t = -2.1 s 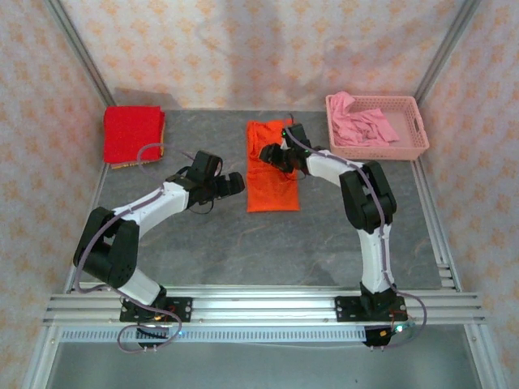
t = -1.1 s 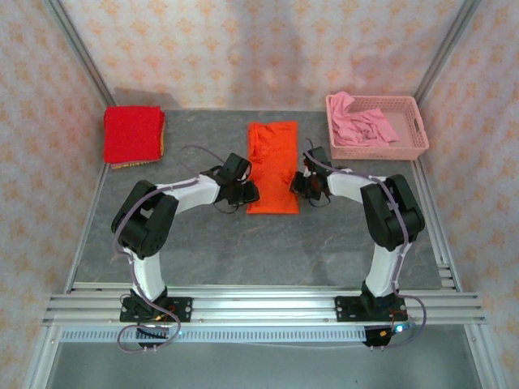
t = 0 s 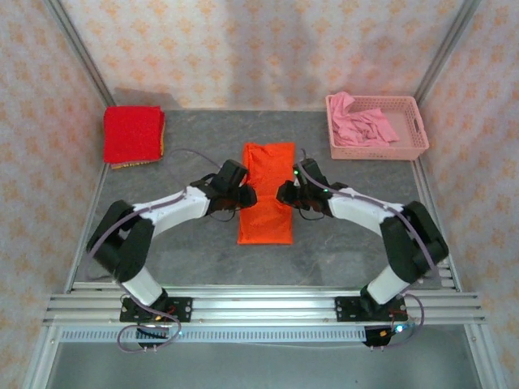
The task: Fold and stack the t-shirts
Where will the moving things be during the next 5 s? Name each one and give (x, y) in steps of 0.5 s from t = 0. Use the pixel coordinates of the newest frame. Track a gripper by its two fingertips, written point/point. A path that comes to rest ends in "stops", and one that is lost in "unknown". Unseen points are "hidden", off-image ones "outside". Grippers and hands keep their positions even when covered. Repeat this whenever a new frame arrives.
robot's left gripper: (248, 200)/(253, 199) (252, 195)/(255, 194) (248, 194)/(258, 190) (224, 206)/(245, 201) (215, 225)/(237, 220) (224, 231)/(241, 227) (231, 237)/(240, 235) (236, 236)/(241, 235) (239, 235)/(239, 235) (236, 250)/(236, 250) (241, 224)/(241, 224)
robot's right gripper: (280, 195)/(284, 196) (280, 198)/(282, 199) (290, 191)/(299, 196) (285, 225)/(297, 230) (281, 238)/(289, 242) (284, 239)/(284, 239) (284, 239)/(284, 240) (283, 239)/(284, 239) (285, 237)/(285, 237) (285, 250)/(285, 250) (289, 215)/(290, 215)

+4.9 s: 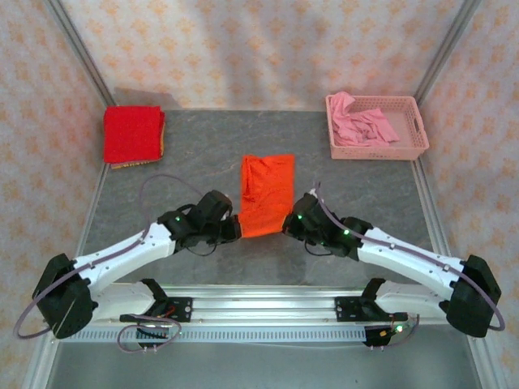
orange t-shirt: (266, 196) (269, 181) (271, 173) (273, 169) (271, 167) (270, 167) (271, 172) (268, 188) (265, 202) stops
robot's left gripper: (239, 232)/(239, 232) (244, 191)/(244, 191) (247, 177)/(247, 177) (248, 165)/(248, 165) (233, 158)/(254, 149) (236, 171)/(255, 161) (257, 179)/(260, 177) (243, 210)/(253, 206) (226, 168)/(253, 177) (253, 174)/(262, 190) (262, 190)/(264, 195)
robot's right gripper: (286, 223)/(287, 223) (295, 188)/(295, 189) (293, 166)/(293, 166) (287, 152)/(287, 152) (272, 141)/(283, 146) (280, 150)/(295, 155) (287, 171)/(293, 173) (289, 201)/(296, 203) (295, 186)/(302, 191) (291, 196)/(296, 201) (289, 197)/(294, 201)

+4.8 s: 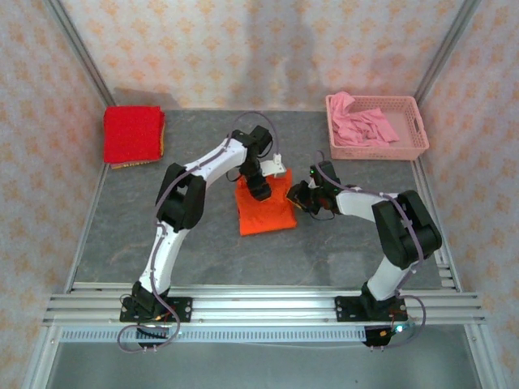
robot's left gripper: (259, 184)/(265, 197) (263, 195)/(263, 195) (265, 195)/(265, 195) (265, 195)/(265, 195) (269, 184)/(269, 184) (261, 177)/(261, 177) (264, 174)/(264, 174) (259, 170)/(264, 183) (258, 158)/(269, 177) (223, 175)/(246, 182) (243, 186)/(250, 186)
robot's right gripper: (288, 197)/(294, 201) (292, 195)/(298, 200) (291, 194)/(295, 198) (288, 199)/(288, 200) (287, 199)/(287, 200) (287, 199)/(287, 199) (286, 199)/(287, 199) (287, 200)/(288, 200) (296, 185)/(307, 192) (276, 175)/(282, 178) (275, 184)/(279, 186)

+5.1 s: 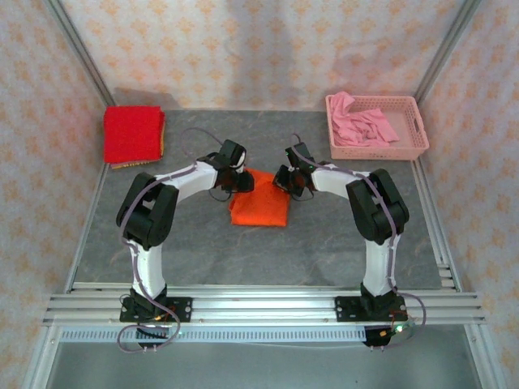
orange t-shirt: (260, 198) (259, 199) (260, 199) (252, 189) (235, 172) (225, 164) stops
red-topped stack of folded shirts: (134, 136) (134, 136) (134, 136) (134, 136) (134, 136) (134, 136) (134, 136) (135, 141) (138, 156) (139, 160) (139, 161)
robot's left gripper: (245, 187)/(251, 186) (225, 176)/(249, 175) (236, 198)/(253, 198) (243, 197)/(244, 197) (215, 169)/(215, 169) (179, 152)/(205, 152) (137, 136)/(161, 131) (142, 155)/(163, 149) (145, 173)/(165, 163) (150, 171)/(172, 160) (183, 173)/(208, 165)
robot's right gripper: (275, 184)/(279, 186) (278, 173)/(289, 179) (289, 188)/(301, 195) (290, 186)/(302, 193) (291, 186)/(303, 192) (292, 185)/(304, 192) (260, 177)/(272, 182) (233, 162)/(245, 167) (235, 168)/(247, 172) (237, 166)/(249, 171) (238, 156)/(251, 160)

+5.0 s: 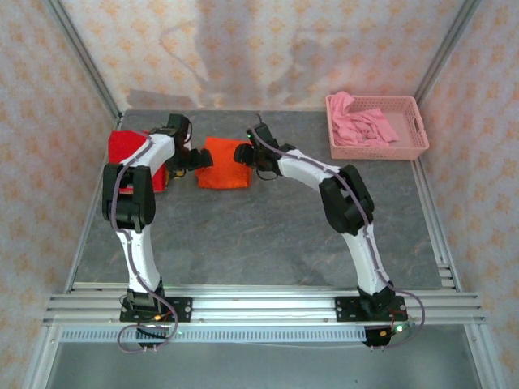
orange t-shirt: (225, 164) (225, 164) (225, 164) (227, 164) (228, 163) (225, 164) (213, 165) (197, 165) (178, 159) (164, 149) (159, 144)
robot's left gripper: (183, 173)/(208, 166) (194, 172)/(217, 163) (199, 171)/(219, 165) (209, 170)/(219, 167) (216, 166)/(217, 166) (212, 167)/(212, 167) (198, 160)/(198, 160) (183, 158)/(184, 158) (169, 153)/(169, 153) (156, 143)/(156, 143) (143, 139)/(143, 139)
robot's right gripper: (238, 156)/(251, 160) (244, 165)/(245, 165) (245, 165)/(245, 165) (244, 166)/(245, 166) (244, 165)/(245, 166) (243, 164)/(260, 169) (246, 162)/(263, 167) (229, 169)/(246, 170) (202, 171)/(220, 164) stops

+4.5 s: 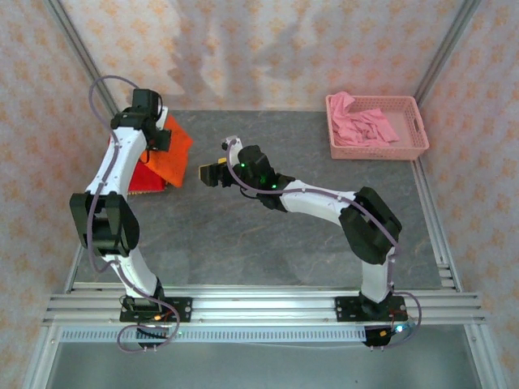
orange t-shirt: (164, 149) (159, 144) (155, 139) (150, 134) (146, 145) (142, 154) (141, 155) (139, 157) stops
robot's left gripper: (156, 143)/(157, 143) (143, 139)/(144, 139) (145, 135)/(146, 136) (139, 130)/(140, 130) (131, 144)/(132, 144) (118, 151)/(119, 151) (111, 161)/(132, 160) (108, 146)/(130, 141) (119, 156)/(136, 151) (109, 156)/(135, 146) (133, 152)/(164, 143)
robot's right gripper: (201, 169)/(218, 162) (201, 168)/(218, 162) (200, 168)/(218, 162) (200, 168)/(217, 162) (199, 169)/(216, 162) (198, 171)/(215, 163) (198, 171)/(215, 163) (198, 171)/(215, 164) (198, 171)/(215, 164) (207, 174)/(225, 167) (258, 160)/(279, 158)

